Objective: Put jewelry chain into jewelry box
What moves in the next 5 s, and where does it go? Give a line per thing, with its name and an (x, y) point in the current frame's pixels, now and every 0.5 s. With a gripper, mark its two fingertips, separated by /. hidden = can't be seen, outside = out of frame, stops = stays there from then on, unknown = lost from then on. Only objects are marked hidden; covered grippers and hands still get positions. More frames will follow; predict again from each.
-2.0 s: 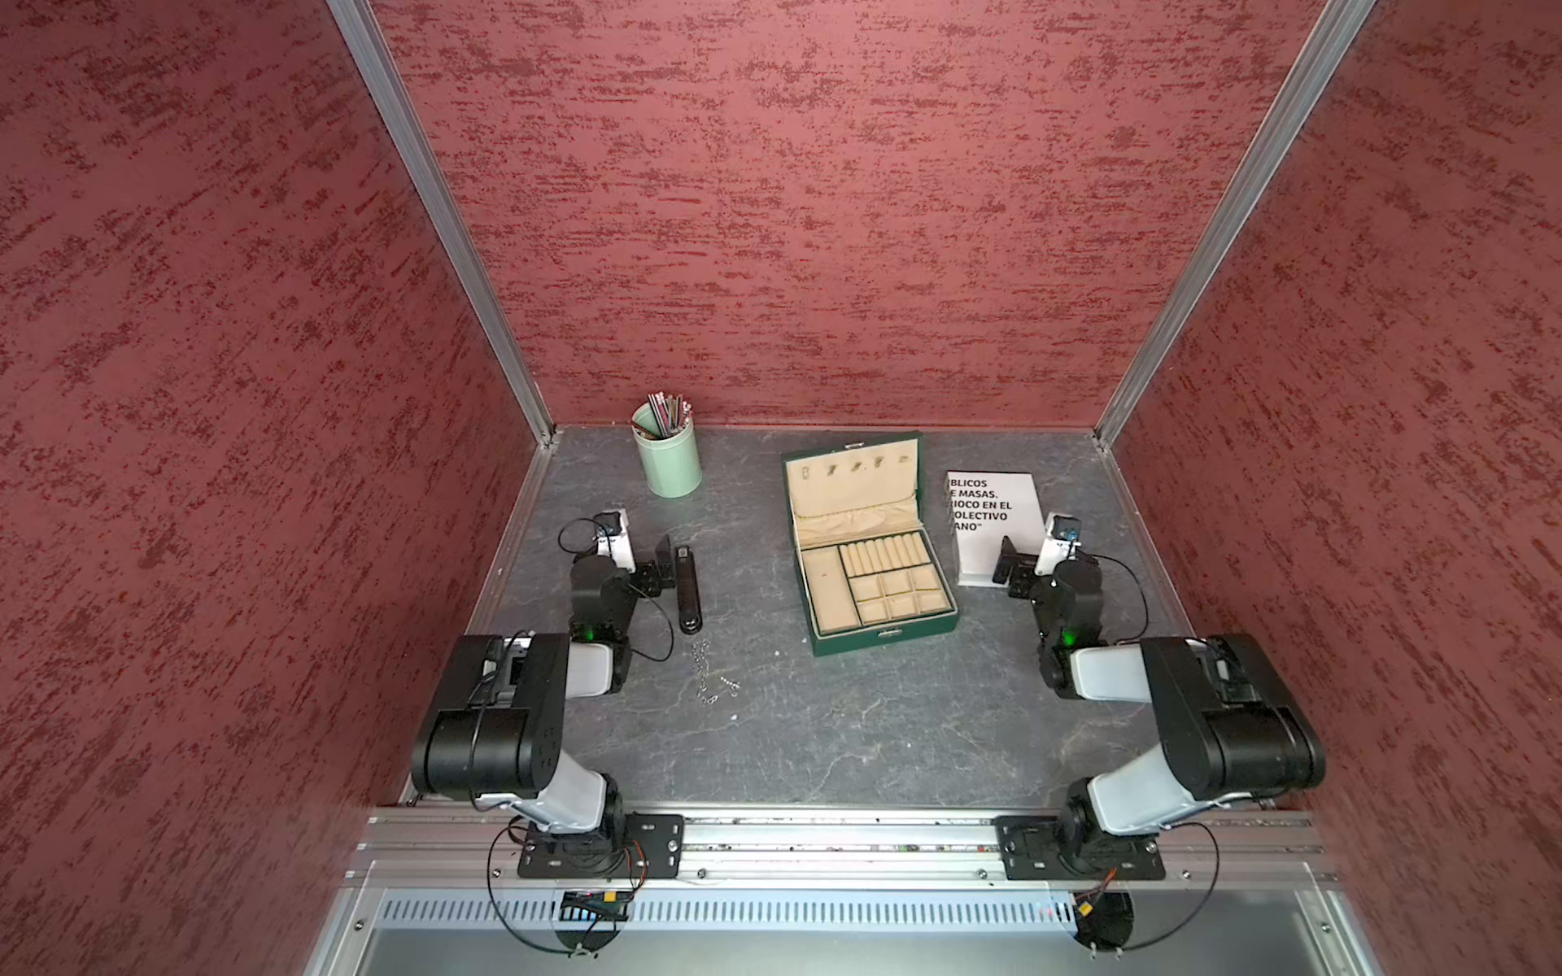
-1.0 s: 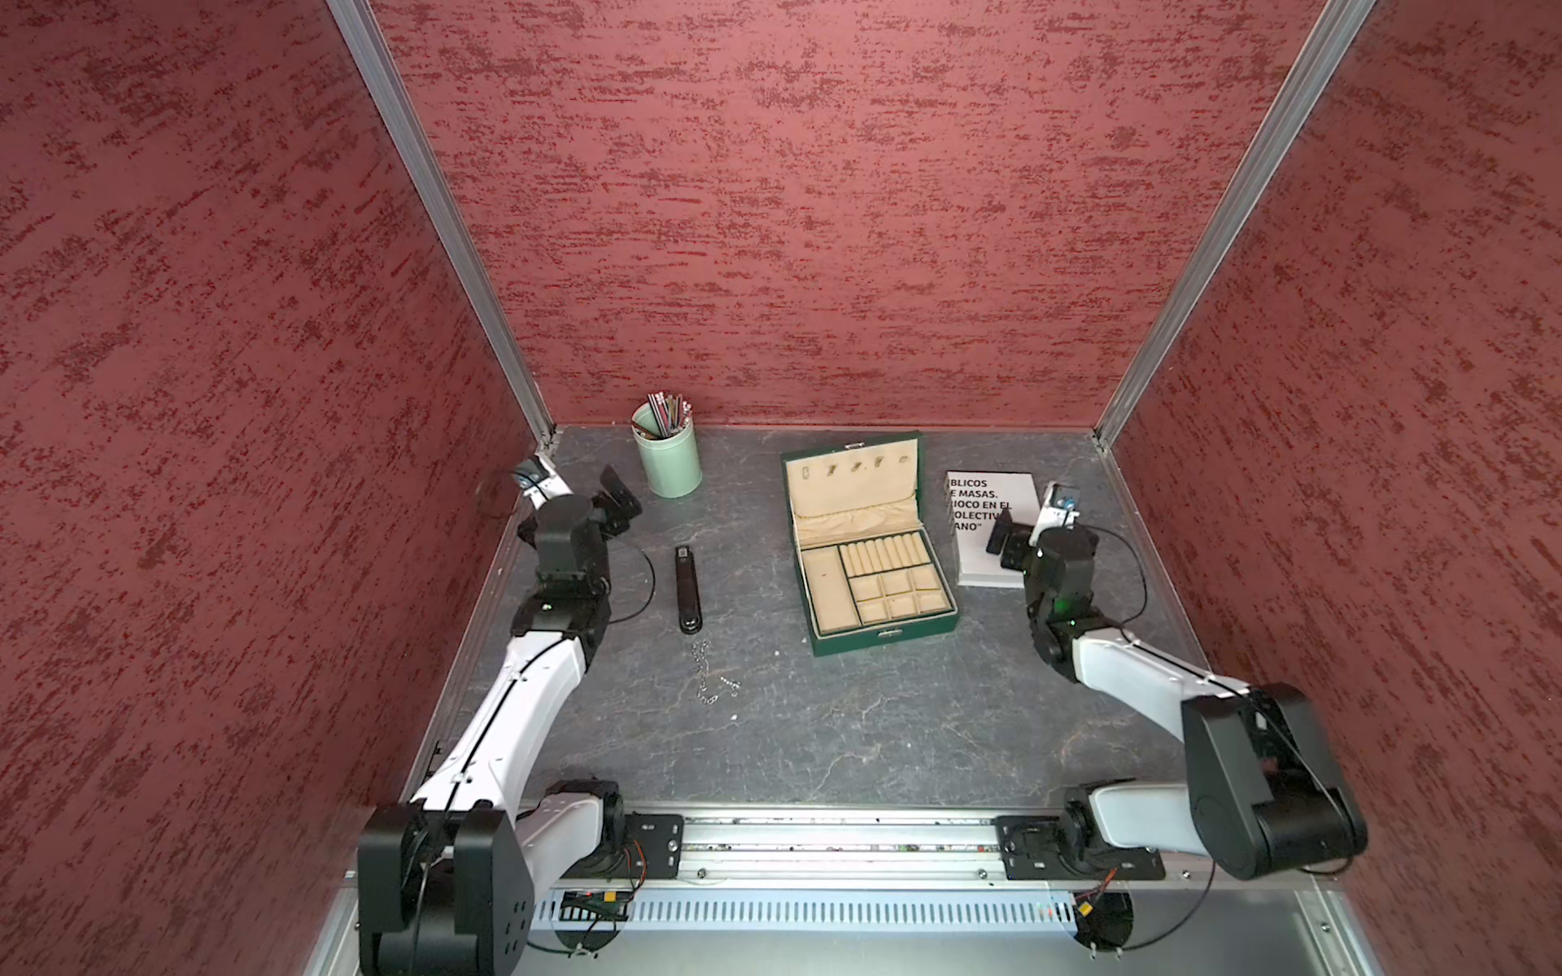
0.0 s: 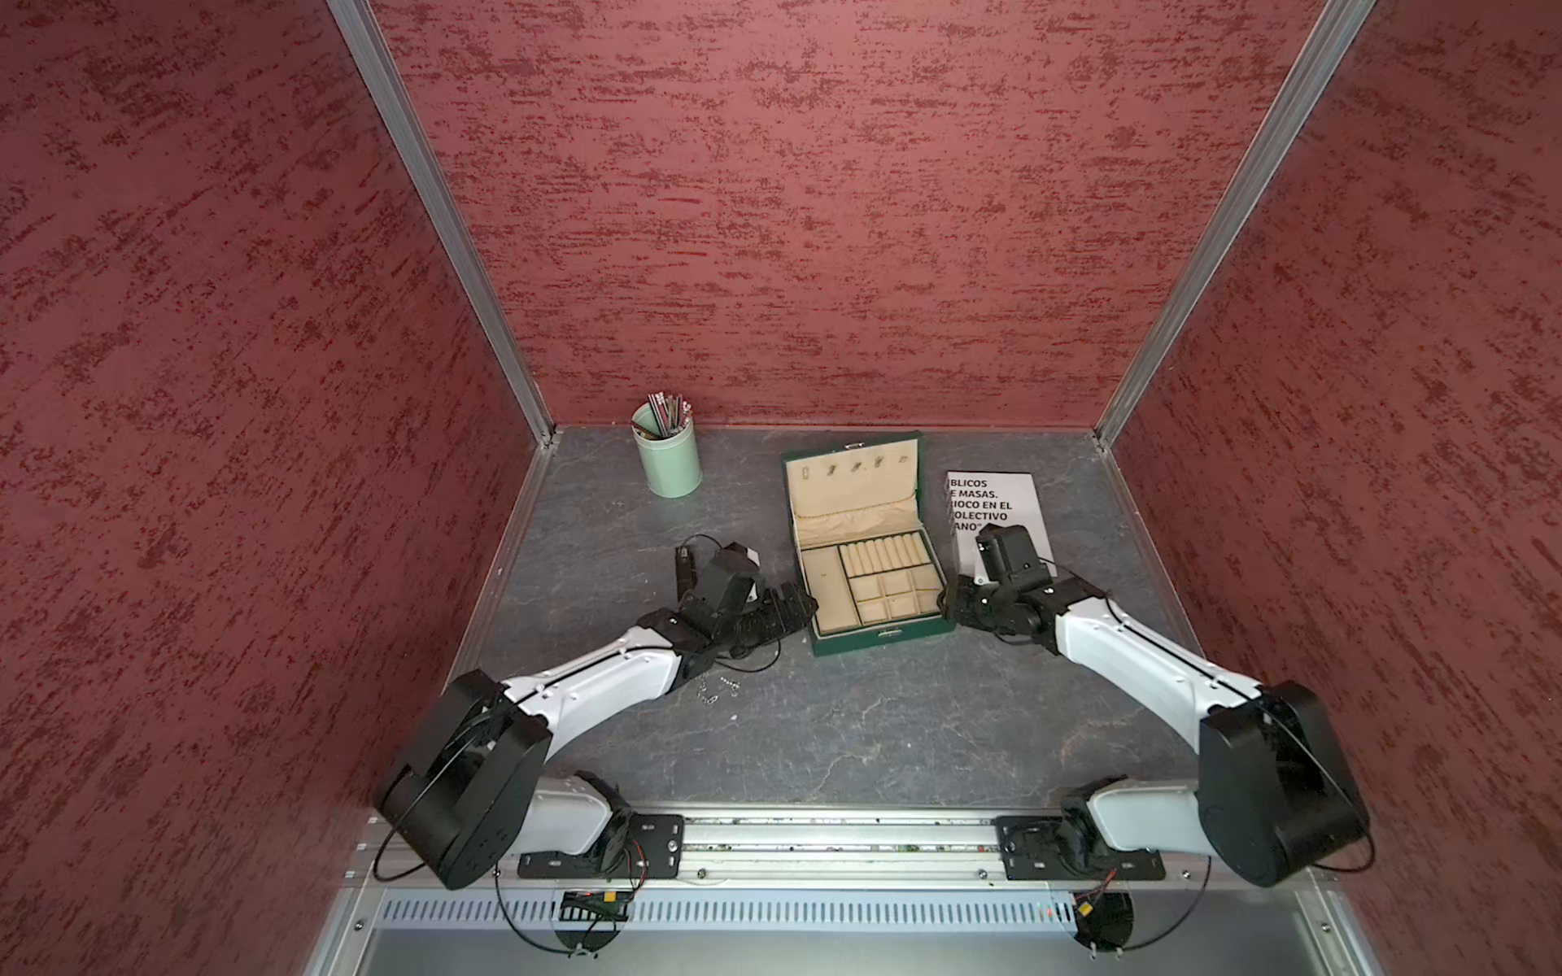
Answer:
robot's left gripper: (772, 627)/(815, 606) (801, 618)/(826, 603) (800, 617)/(825, 602) (790, 634)/(824, 621) (669, 664)/(729, 637) (711, 697)/(744, 692) (733, 690)/(753, 687) (731, 688)/(751, 685) (740, 686)/(740, 685) (748, 667)/(749, 667) (764, 611)/(764, 611)
robot's right gripper: (938, 600)/(964, 607) (936, 611)/(948, 613) (936, 640)/(947, 643) (935, 641)/(972, 651) (881, 646)/(918, 638) (870, 662)/(906, 650) (879, 664)/(915, 652) (879, 664)/(916, 651) (881, 660)/(918, 648) (884, 655)/(922, 643) (887, 643)/(926, 630)

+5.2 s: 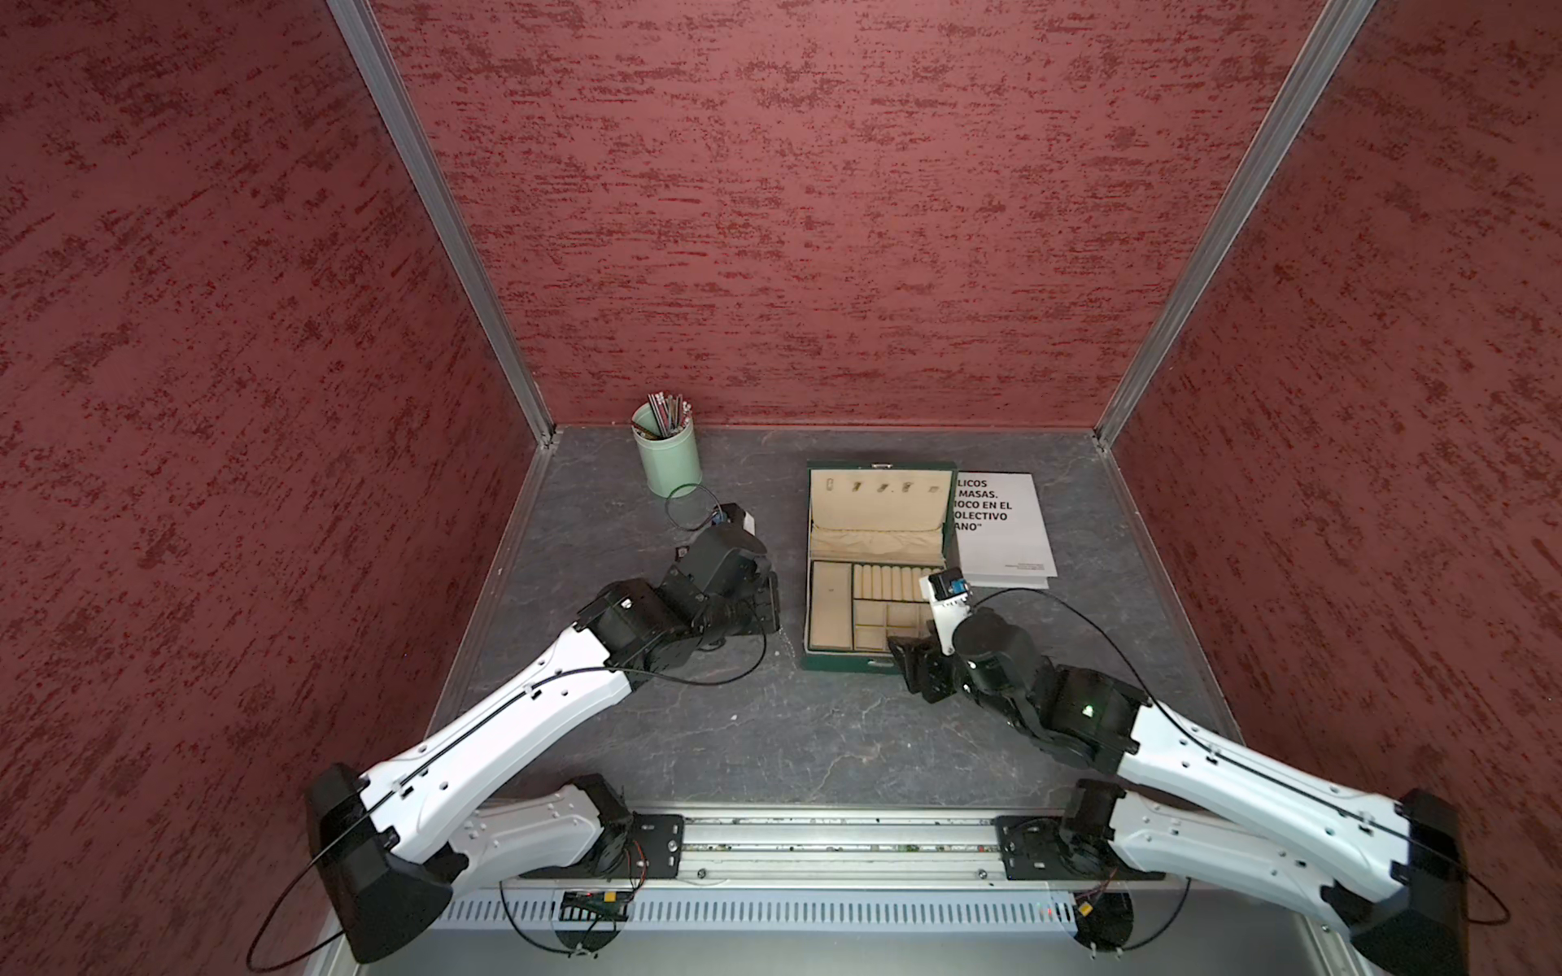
thin jewelry chain: hidden hidden (814, 627) (830, 650) (830, 654) stops
robot's left gripper: (770, 596)/(770, 595) (788, 580)/(789, 580) (811, 593)/(811, 594) (821, 605)/(821, 605) (825, 617)/(825, 617) (827, 626)/(828, 627) stops
robot's right gripper: (889, 643)/(927, 627) (854, 644)/(882, 614) (841, 661)/(860, 623) (842, 660)/(858, 625) (840, 674)/(851, 638) (832, 685)/(838, 655) stops

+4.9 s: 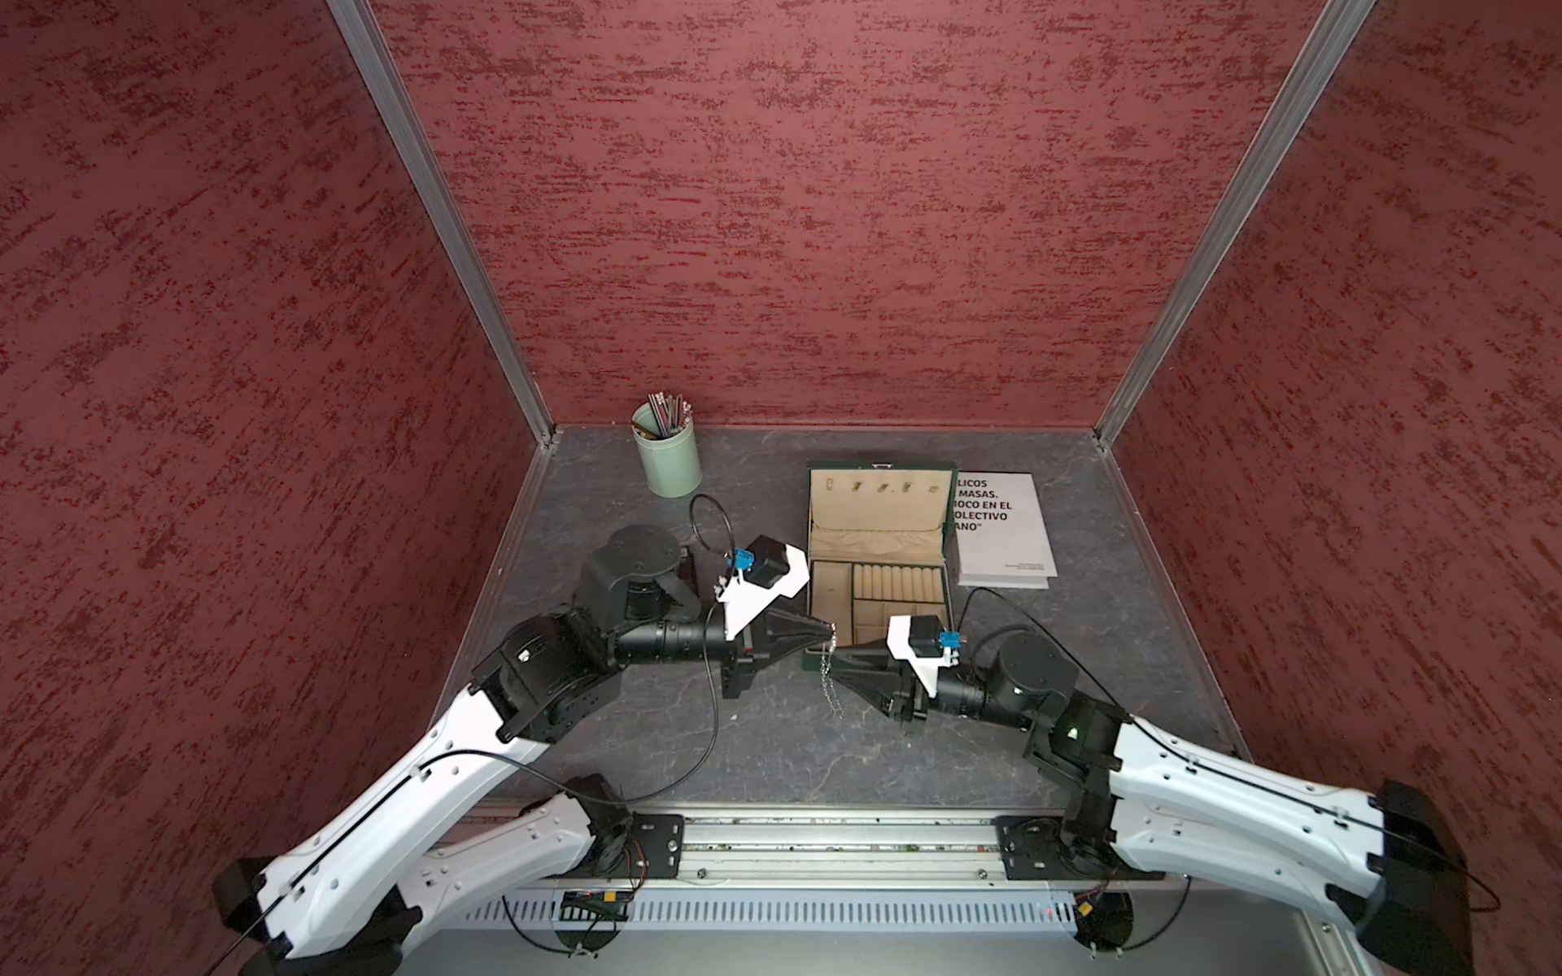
thin jewelry chain: (827, 666) (821, 658) (825, 666) (827, 668) (823, 667) (828, 669) (833, 669) (841, 665) (851, 655) (875, 658) (897, 664)
robot's left gripper: (831, 632)/(831, 633) (832, 632)/(832, 633) (831, 634)/(831, 635) (830, 635)/(830, 636) (830, 635)/(831, 636) (831, 636)/(831, 637) (824, 636)/(824, 637) (835, 620)/(835, 621) (836, 604)/(836, 605) (849, 615)/(860, 637) (845, 587)/(874, 651)
robot's right gripper: (829, 675)/(833, 655) (826, 679)/(833, 647) (827, 671)/(831, 656) (828, 669)/(830, 657) (827, 674)/(831, 652) (829, 665)/(829, 664) (851, 661)/(851, 660) (864, 663)/(864, 661) (878, 652)/(878, 650) (892, 634)/(893, 632) (900, 621)/(901, 619)

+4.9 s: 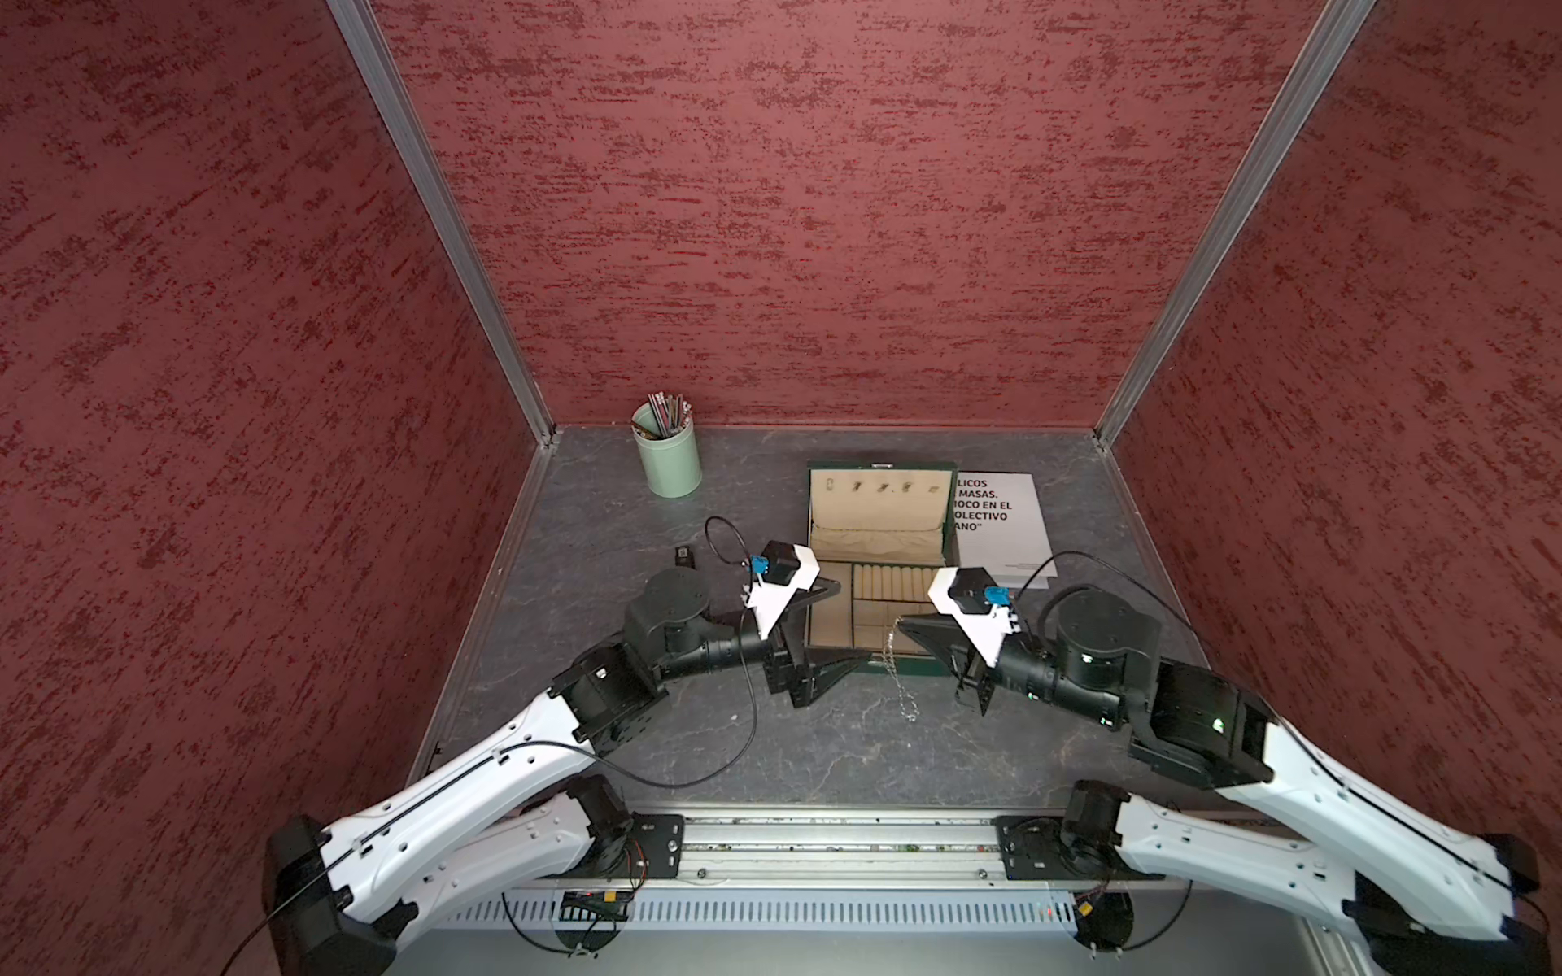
thin jewelry chain: (898, 673) (896, 641) (910, 631) (942, 615) (938, 614) (933, 612) (942, 612) (951, 612) (941, 609) (952, 612) (935, 608)
robot's left gripper: (840, 589)/(870, 655) (850, 579)/(886, 632) (804, 527)/(854, 531) (793, 557)/(837, 519) (834, 522)/(865, 478) (831, 524)/(855, 487) (838, 514)/(860, 479) (843, 513)/(861, 483) (841, 515)/(856, 489) stops
robot's right gripper: (899, 626)/(900, 624) (910, 613)/(911, 611) (938, 592)/(940, 591) (948, 581)/(949, 580) (957, 577)/(958, 575) stops

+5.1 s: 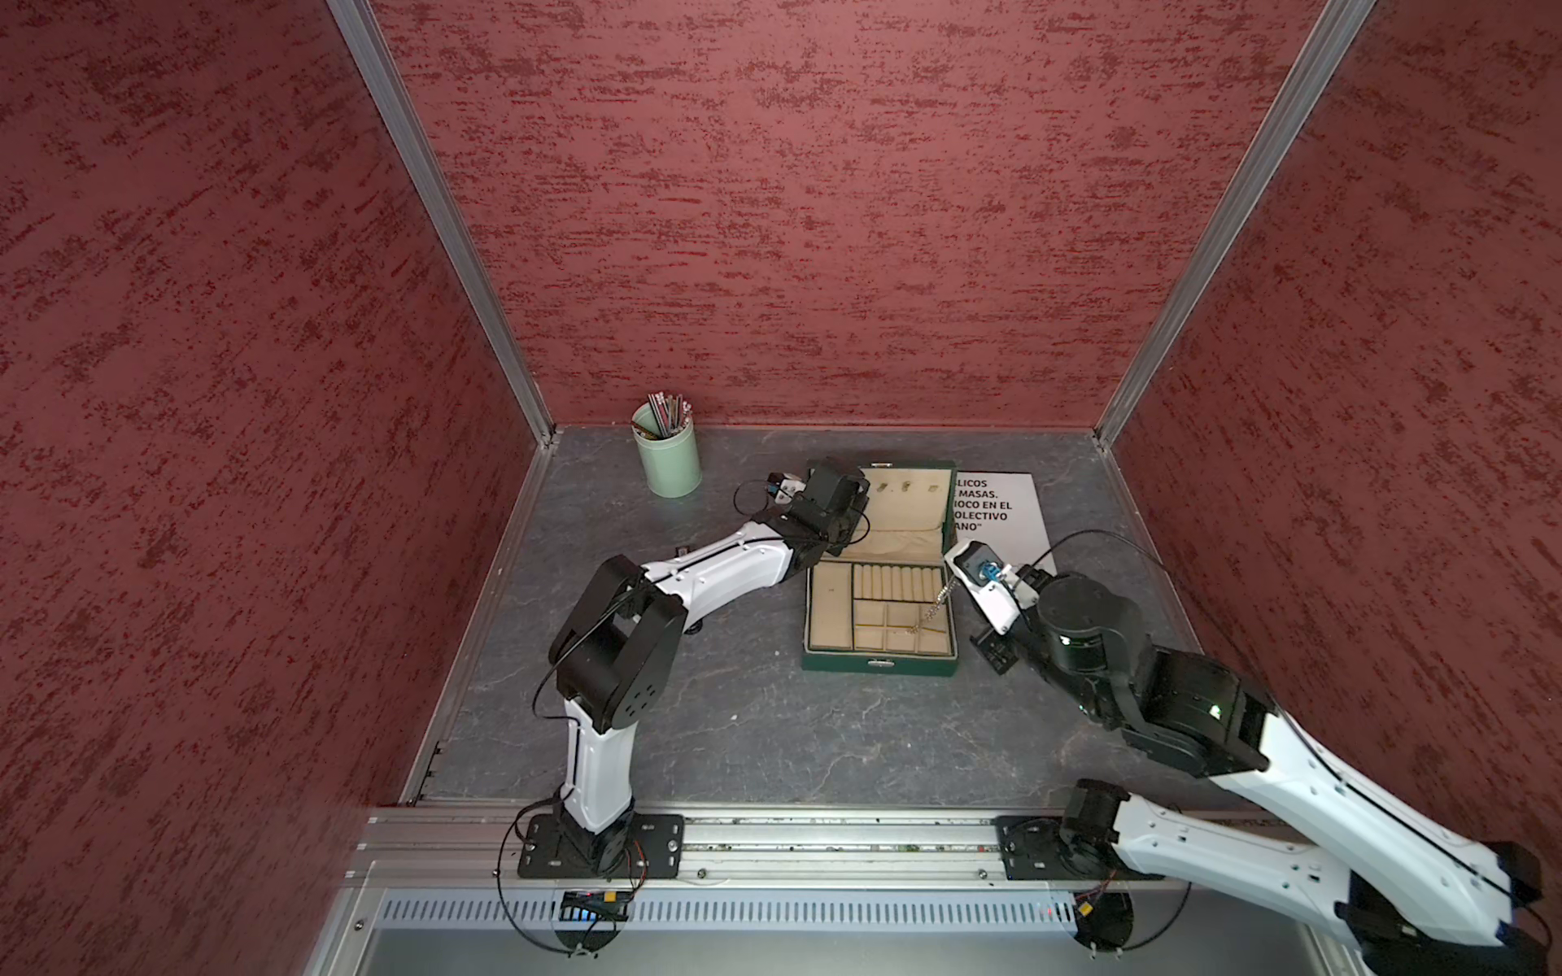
robot's left gripper: (844, 516)/(854, 494) (835, 519)/(847, 494) (827, 518)/(845, 486) (828, 516)/(845, 485) (829, 518)/(845, 490) (829, 520)/(843, 495) (832, 518)/(843, 497) (831, 519)/(843, 496) (828, 504)/(848, 478) (825, 485)/(860, 477) (877, 532)/(896, 578)

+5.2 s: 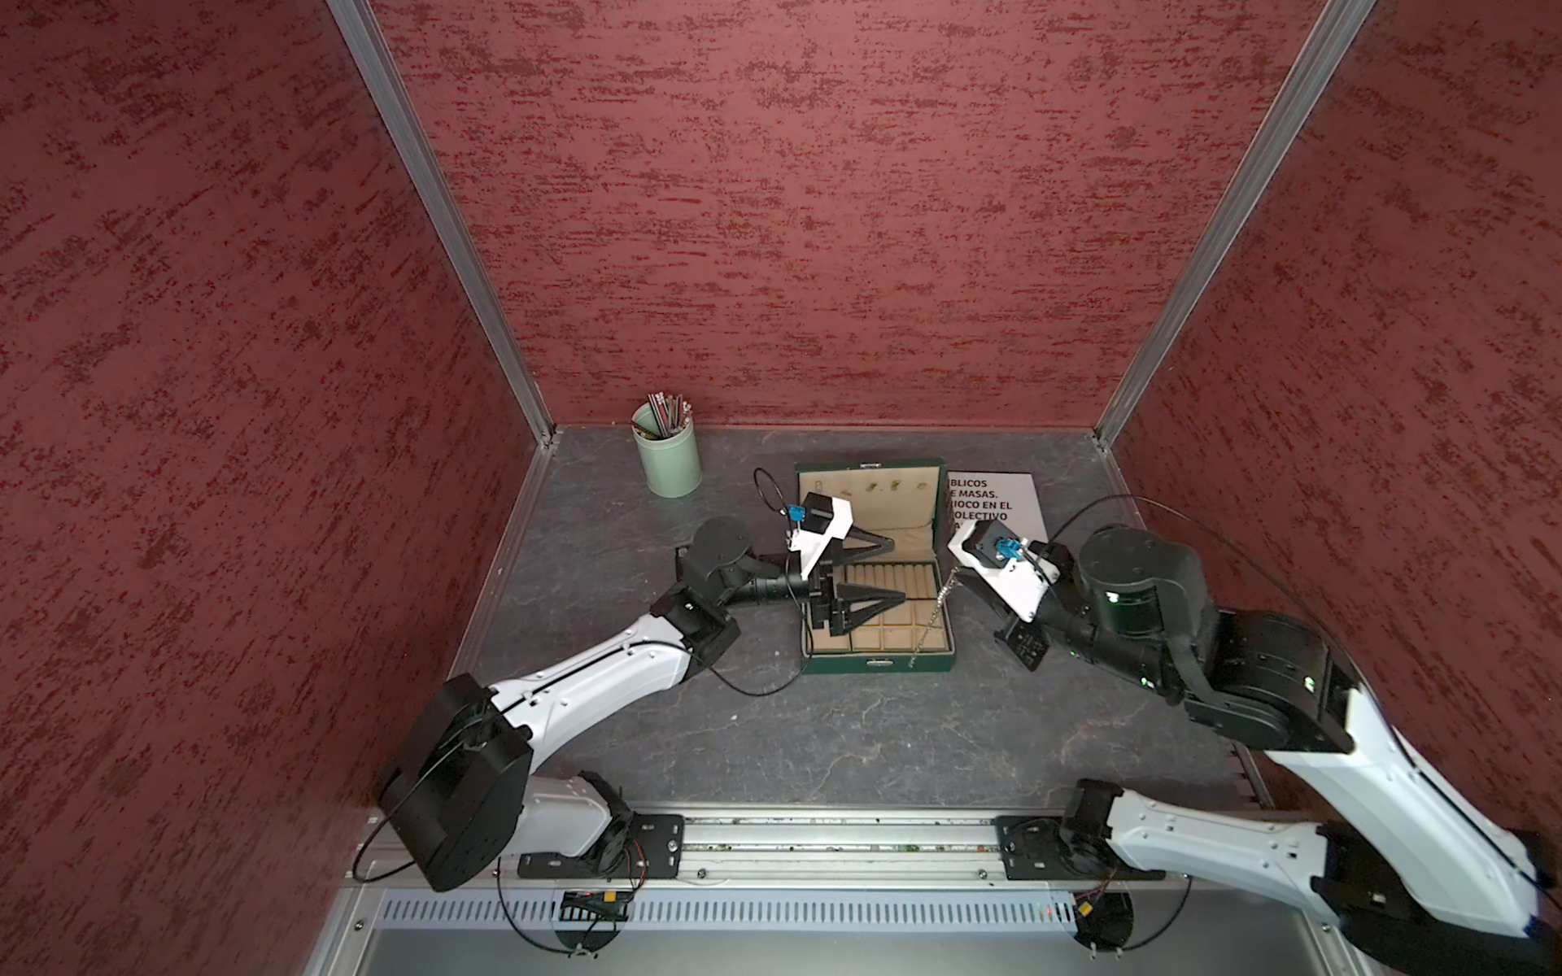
thin jewelry chain: (932, 615) (933, 621) (937, 619) (940, 617) (938, 621) (938, 625) (932, 620) (909, 557) (882, 483) stops
robot's left gripper: (893, 546)/(903, 596) (924, 576)/(923, 623) (941, 601)/(936, 639) (941, 613)/(935, 643) (942, 621)/(938, 641) (943, 620)/(939, 640) (943, 627)/(942, 628) (911, 554)/(912, 556) (863, 489)/(865, 490) (856, 472)/(857, 473) (854, 471)/(856, 471)
robot's right gripper: (960, 574)/(961, 572) (955, 593)/(956, 591) (958, 592)/(958, 590) (958, 592)/(959, 590) (958, 592)/(959, 590) (958, 592)/(959, 590) (959, 591)/(960, 589) (922, 550)/(924, 549) (896, 486)/(897, 485) (905, 466)/(906, 466) (898, 469)/(899, 469)

